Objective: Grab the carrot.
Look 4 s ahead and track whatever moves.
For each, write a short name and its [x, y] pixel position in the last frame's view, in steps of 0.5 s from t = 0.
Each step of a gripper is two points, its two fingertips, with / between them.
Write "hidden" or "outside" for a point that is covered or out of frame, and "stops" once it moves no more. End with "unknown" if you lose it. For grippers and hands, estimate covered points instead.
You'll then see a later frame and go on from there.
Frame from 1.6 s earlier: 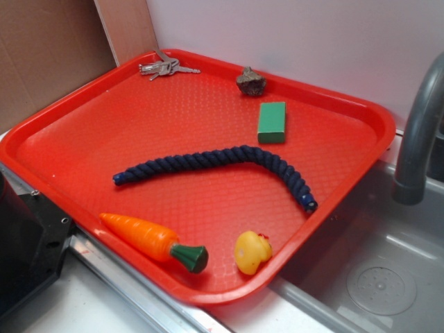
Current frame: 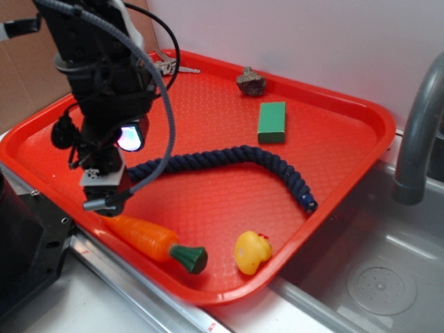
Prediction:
orange toy carrot: [157, 241] [165, 246] [174, 251] [196, 240] [217, 228] [222, 230] [171, 193] [69, 89] [45, 11]
yellow rubber duck: [253, 253] [254, 252] [255, 252] [258, 248] [260, 243] [263, 240] stops
black robot gripper: [114, 207]/[137, 147] [125, 228]/[161, 170] [137, 249]/[185, 194] [158, 250]/[206, 202] [178, 241]/[219, 201] [182, 235]/[219, 202] [124, 204]/[154, 175] [16, 118]/[42, 83] [3, 46]/[24, 6]

